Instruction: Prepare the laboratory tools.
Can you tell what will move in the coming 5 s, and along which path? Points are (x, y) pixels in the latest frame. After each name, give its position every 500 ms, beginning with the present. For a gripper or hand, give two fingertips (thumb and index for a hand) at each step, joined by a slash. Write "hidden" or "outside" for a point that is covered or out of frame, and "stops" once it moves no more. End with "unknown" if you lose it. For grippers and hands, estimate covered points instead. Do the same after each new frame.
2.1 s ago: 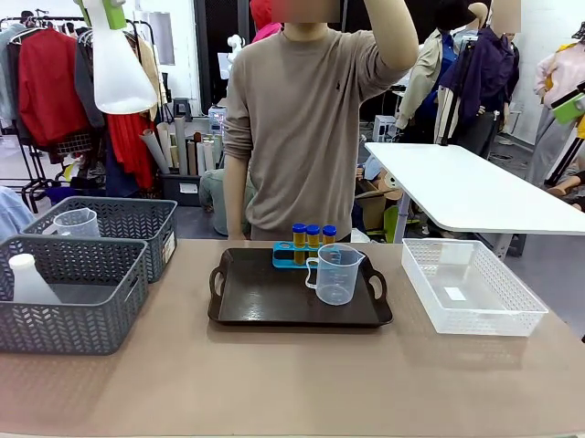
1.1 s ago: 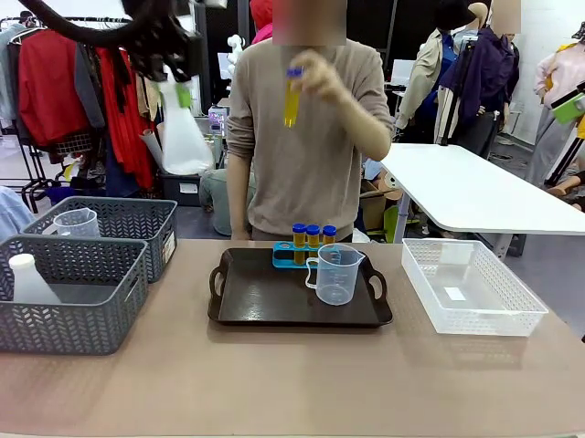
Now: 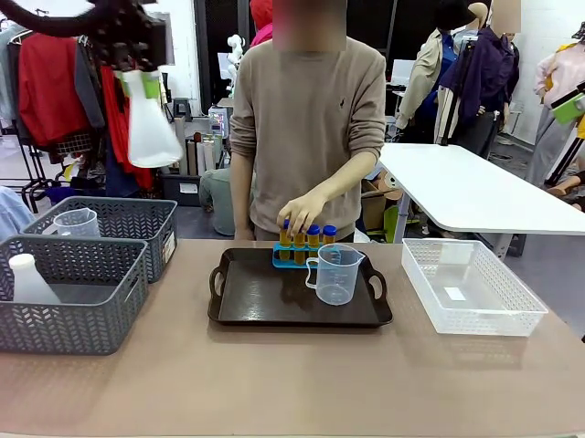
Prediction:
white plastic conical flask: (151, 120) (110, 118) (103, 120) (124, 132) (175, 162) (209, 182) (218, 188) (249, 204) (264, 242) (264, 258) (264, 264)
hand on the left: (252, 249)/(246, 259) (258, 248)/(252, 258) (266, 246)/(259, 257) (267, 246)/(261, 257) outside outside outside outside outside outside outside
hand on the right: (291, 222)/(280, 225) (324, 232)/(320, 236) (372, 239)/(380, 245) (371, 238)/(379, 245) outside outside outside outside outside outside outside
robot's left gripper: (155, 103)/(138, 101) (103, 99)/(84, 97) (104, 101)/(85, 99) (110, 108)/(92, 106) (182, 151)/(169, 147) (221, 173)/(211, 167) (226, 177)/(216, 172) (253, 190)/(245, 183) (272, 233)/(266, 226) (267, 247)/(262, 239) (268, 255)/(264, 247)

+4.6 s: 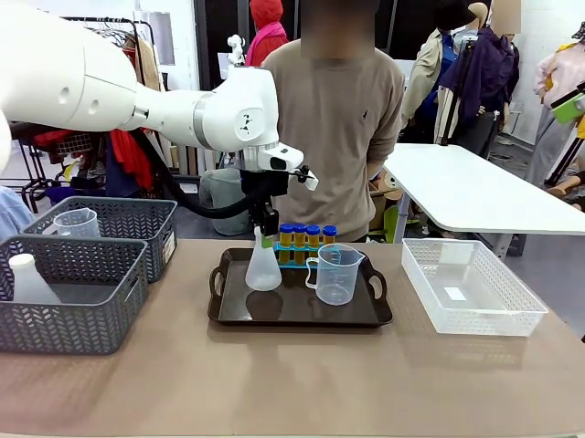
white plastic conical flask: (263, 259) (265, 265) (265, 270) (268, 272) stops
robot's left gripper: (267, 249)/(262, 241) (269, 255)/(264, 247) (269, 258)/(264, 250) (272, 260)/(266, 250) (275, 259)/(264, 241) (277, 252)/(265, 235) (278, 252)/(266, 234) (280, 251)/(267, 234) (281, 227)/(268, 213) (266, 183)/(252, 174) (231, 160)/(218, 149)

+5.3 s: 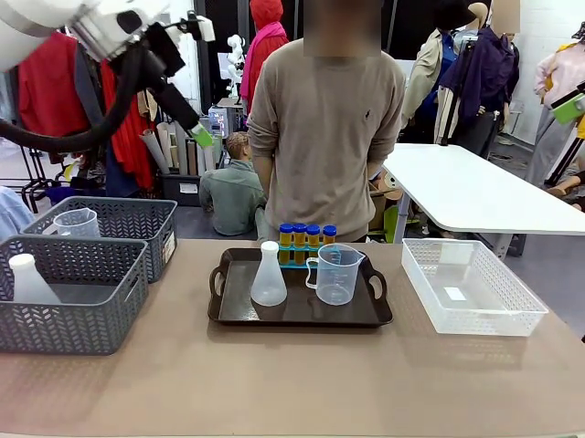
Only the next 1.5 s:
robot's left gripper: (208, 148)/(197, 134) (201, 127)/(196, 116) (200, 117)/(194, 104) (200, 117)/(195, 105)

